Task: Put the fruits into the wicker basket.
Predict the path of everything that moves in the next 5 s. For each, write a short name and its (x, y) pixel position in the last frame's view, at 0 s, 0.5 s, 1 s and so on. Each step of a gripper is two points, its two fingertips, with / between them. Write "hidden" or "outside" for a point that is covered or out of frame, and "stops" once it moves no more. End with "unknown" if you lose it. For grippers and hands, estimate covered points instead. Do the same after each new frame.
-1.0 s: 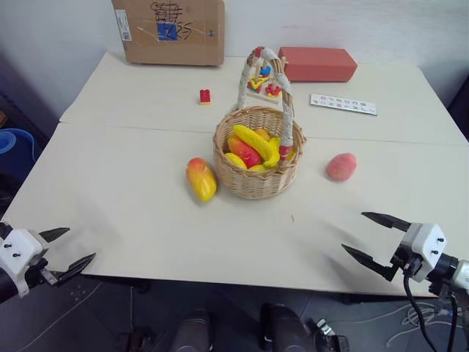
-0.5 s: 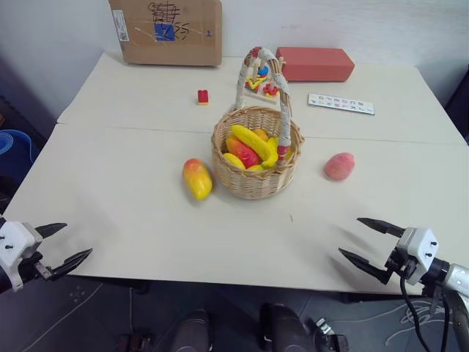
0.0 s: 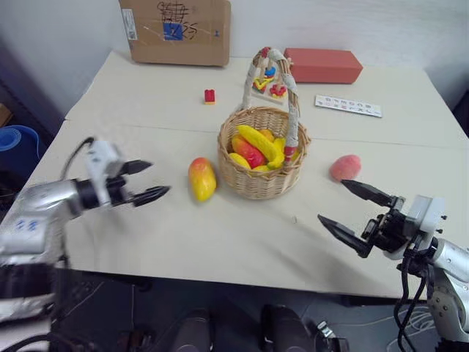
yellow-red mango: (202, 179) (199, 169) (194, 167) (197, 167) (215, 153) (236, 135) (242, 146) (239, 145) (233, 145) stops
pink peach: (345, 168) (344, 168) (344, 168) (347, 169) (345, 168) (343, 167) (342, 166) (340, 166) (335, 164) (331, 153) (300, 99)
wicker basket: (264, 144) (262, 143) (262, 143) (265, 144) (264, 143) (262, 143) (261, 143) (259, 143) (253, 142) stops
left gripper: (153, 164)/(171, 188) (195, 168)/(211, 188) (172, 180)/(174, 185) (180, 142)/(193, 168) (208, 130)/(219, 156) (233, 119)/(244, 146) (217, 115)/(229, 143) (153, 144)/(165, 177) (173, 130)/(182, 168) (175, 133)/(185, 171) (175, 139)/(185, 175)
right gripper: (340, 180)/(317, 215) (325, 184)/(303, 222) (322, 182)/(300, 218) (322, 179)/(299, 214) (321, 177)/(297, 212) (323, 177)/(297, 212) (369, 183)/(335, 211) (433, 206)/(395, 217) (372, 138)/(346, 149) (332, 142)/(315, 153) (302, 88)/(287, 103)

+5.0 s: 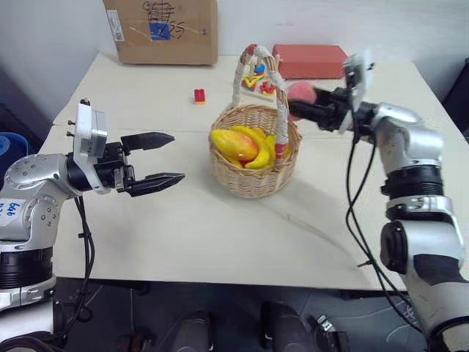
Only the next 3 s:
yellow-red mango: (234, 145) (234, 144) (232, 144) (230, 145) (234, 147) (327, 143) (386, 142)
pink peach: (300, 99) (268, 125) (266, 125) (264, 124) (265, 124) (358, 129) (415, 131)
wicker basket: (255, 142) (254, 141) (252, 142) (250, 141) (255, 142) (342, 144) (396, 145)
left gripper: (175, 139)/(185, 175) (177, 140)/(188, 177) (170, 146)/(182, 180) (173, 149)/(185, 183) (176, 150)/(188, 185) (179, 145)/(190, 180) (180, 139)/(191, 174)
right gripper: (302, 88)/(287, 103) (291, 86)/(276, 109) (317, 139)/(303, 173) (294, 137)/(282, 155) (284, 132)/(273, 137) (386, 137)/(375, 141) (447, 144)/(437, 148)

